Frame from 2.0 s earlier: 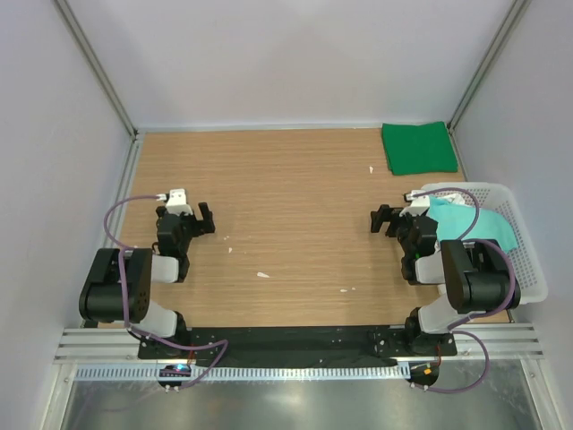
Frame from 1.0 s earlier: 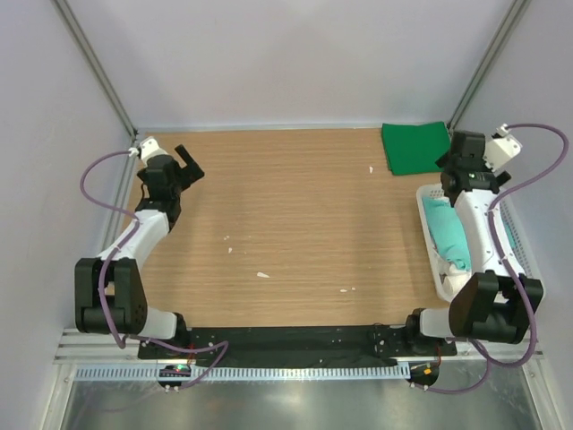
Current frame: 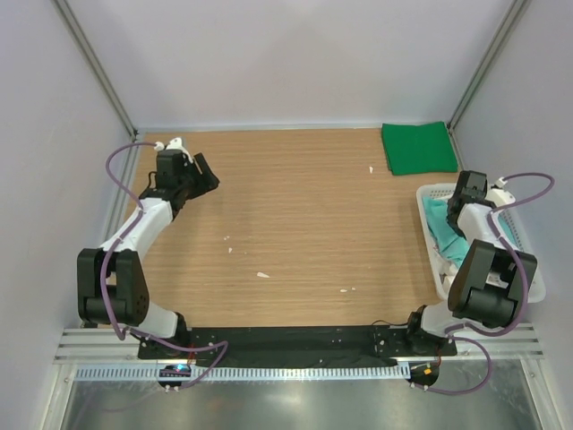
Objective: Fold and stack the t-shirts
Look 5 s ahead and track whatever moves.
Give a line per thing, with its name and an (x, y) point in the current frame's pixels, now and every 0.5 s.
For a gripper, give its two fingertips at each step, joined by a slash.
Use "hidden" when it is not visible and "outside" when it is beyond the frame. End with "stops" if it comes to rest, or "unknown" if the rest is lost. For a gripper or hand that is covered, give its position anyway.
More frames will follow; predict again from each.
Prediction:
turquoise t-shirt: (467, 231) (394, 218) (315, 205) (303, 202) (303, 202) (303, 202) (302, 201) (282, 191) (248, 180) (247, 202) (245, 220)
robot's left gripper: (203, 187)/(219, 180) (216, 176)/(232, 170) (195, 169)/(213, 162) (259, 229)/(278, 230) (240, 197)/(256, 195) (239, 194)/(257, 194) (249, 193)/(250, 193) (237, 150)/(237, 150) (257, 227)/(263, 227) (196, 230)/(216, 217) (217, 252)/(234, 240)
robot's right gripper: (463, 231)/(463, 231) (452, 94)/(452, 94) (331, 207)/(359, 210) (367, 186)/(388, 195) (348, 153)/(366, 158) (342, 150)/(357, 152) (343, 145)/(343, 145) (332, 114)/(341, 116) (320, 159)/(338, 166) (252, 176)/(273, 176) (242, 194)/(260, 190)

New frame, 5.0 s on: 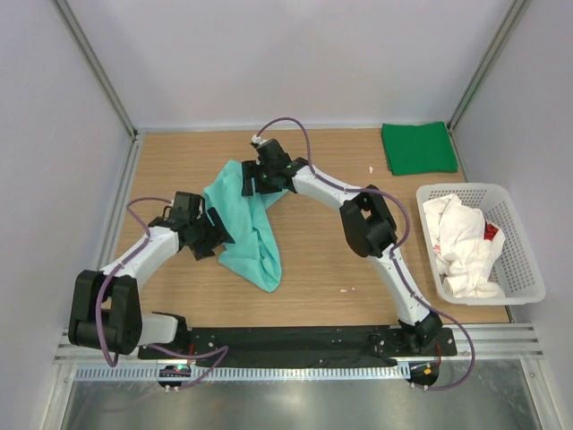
turquoise t-shirt: (245, 220) (245, 220) (245, 219) (244, 202) (272, 188) (276, 212) (268, 235) (267, 229) (268, 205) stops
robot's left gripper: (217, 252)/(234, 240) (228, 265)/(235, 258) (232, 252)/(232, 252) (215, 217)/(215, 217) (178, 159)/(178, 159) (187, 256)/(205, 244) (207, 247)/(223, 237) (224, 233)/(236, 223) (222, 209)/(236, 197) (201, 245)/(215, 231) (192, 257)/(205, 242)
robot's right gripper: (242, 194)/(260, 190) (242, 186)/(257, 183) (241, 182)/(251, 181) (257, 163)/(257, 163) (352, 97)/(354, 98) (354, 247)/(377, 256) (340, 222)/(357, 229) (332, 198)/(347, 203) (313, 148)/(334, 152) (312, 170)/(324, 171) (307, 186)/(320, 185)

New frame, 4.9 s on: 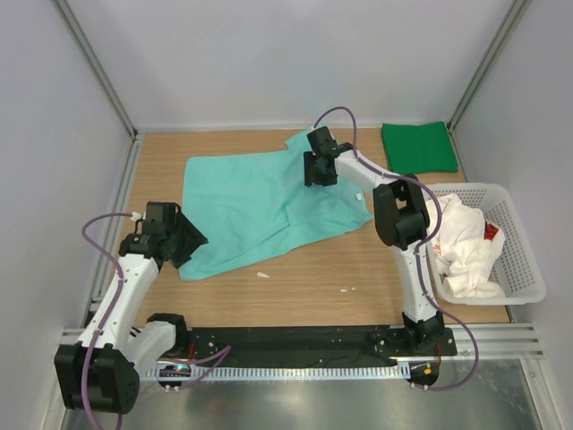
turquoise t-shirt: (269, 202) (269, 202) (269, 202) (269, 202) (272, 204) (274, 206) (275, 204) (275, 193) stops
robot's left gripper: (193, 255)/(206, 240) (188, 264)/(201, 248) (187, 273)/(197, 257) (183, 281)/(190, 269) (175, 288)/(186, 269) (186, 256)/(200, 241) (196, 235)/(211, 221) (200, 211)/(213, 196) (182, 228)/(194, 215) (180, 257)/(185, 248) (183, 254)/(187, 247)
robot's right gripper: (308, 184)/(321, 184) (301, 187)/(311, 185) (309, 181)/(310, 181) (329, 178)/(329, 178) (359, 275)/(371, 276) (347, 214)/(365, 215) (321, 183)/(338, 182) (305, 158)/(322, 157) (330, 178)/(354, 179) (341, 251)/(352, 255) (339, 253)/(351, 259)

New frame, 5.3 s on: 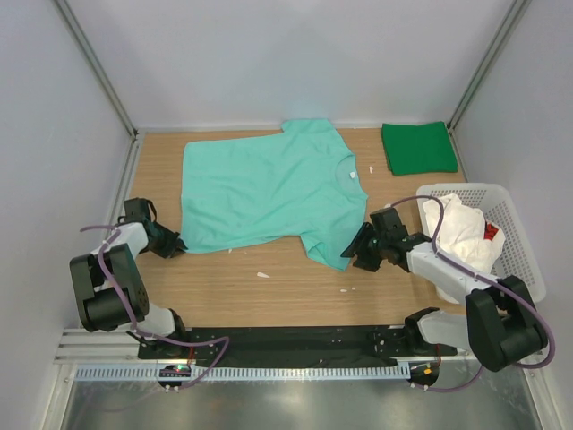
turquoise t-shirt: (275, 191) (275, 191) (276, 197) (280, 205) (282, 210) (282, 210) (279, 209) stops
robot's left gripper: (186, 250)/(186, 249) (186, 250)/(186, 250) (186, 254)/(186, 254) (187, 262)/(187, 262) (182, 258)/(188, 248) (209, 222)/(216, 214) (210, 227)/(216, 218) (191, 223)/(200, 210) (180, 266)/(186, 255) (176, 271)/(181, 261) (179, 269)/(181, 265)
robot's right gripper: (342, 255)/(353, 263) (341, 261)/(350, 268) (351, 275)/(351, 275) (359, 290)/(365, 293) (359, 238)/(376, 244) (340, 200)/(346, 202) (317, 181)/(324, 181) (317, 177)/(336, 177) (342, 236)/(359, 241) (346, 272)/(359, 282) (346, 278)/(357, 287)

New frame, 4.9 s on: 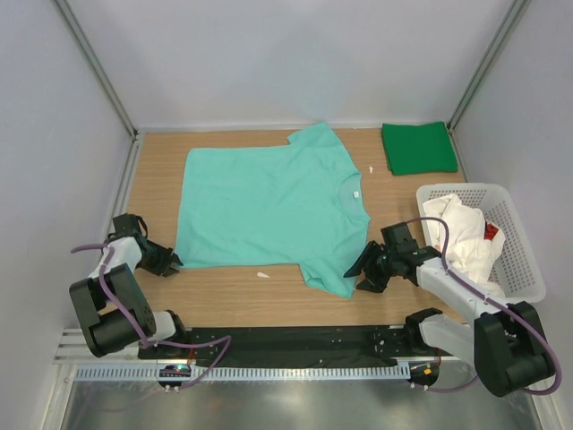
turquoise t-shirt: (277, 208) (277, 208) (277, 208) (275, 208) (274, 202) (273, 196) (272, 191) (272, 188) stops
robot's left gripper: (179, 270)/(181, 265) (180, 268)/(180, 266) (180, 267)/(180, 267) (178, 265)/(178, 265) (173, 252)/(173, 252) (178, 233)/(178, 233) (178, 217)/(178, 217) (182, 203)/(182, 203) (184, 200)/(184, 200) stops
robot's right gripper: (345, 275)/(356, 285) (347, 288)/(355, 296) (348, 295)/(348, 295) (351, 282)/(351, 282) (356, 255)/(356, 255) (356, 227)/(356, 227) (352, 199)/(352, 199) (349, 190)/(349, 190) stops

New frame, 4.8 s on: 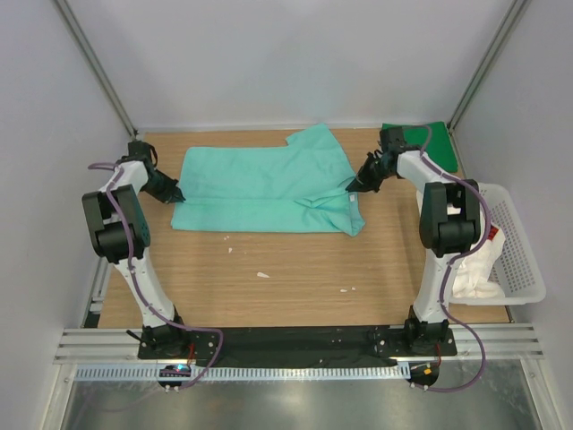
robot's left gripper: (184, 199)/(184, 199) (184, 198)/(184, 198) (184, 195)/(184, 195) (183, 196)/(187, 190) (181, 188)/(187, 179) (194, 211)/(199, 204) (188, 211)/(192, 205) (190, 213)/(193, 208) (190, 222)/(192, 219) (189, 223)/(191, 220) (183, 219)/(186, 215)
robot's right gripper: (349, 189)/(349, 189) (349, 190)/(349, 190) (351, 191)/(351, 191) (350, 185)/(351, 186) (354, 192)/(364, 197) (346, 224)/(359, 230) (345, 224)/(356, 228) (344, 228)/(351, 229) (355, 221)/(355, 221) (360, 233)/(360, 233) (356, 217)/(365, 219)

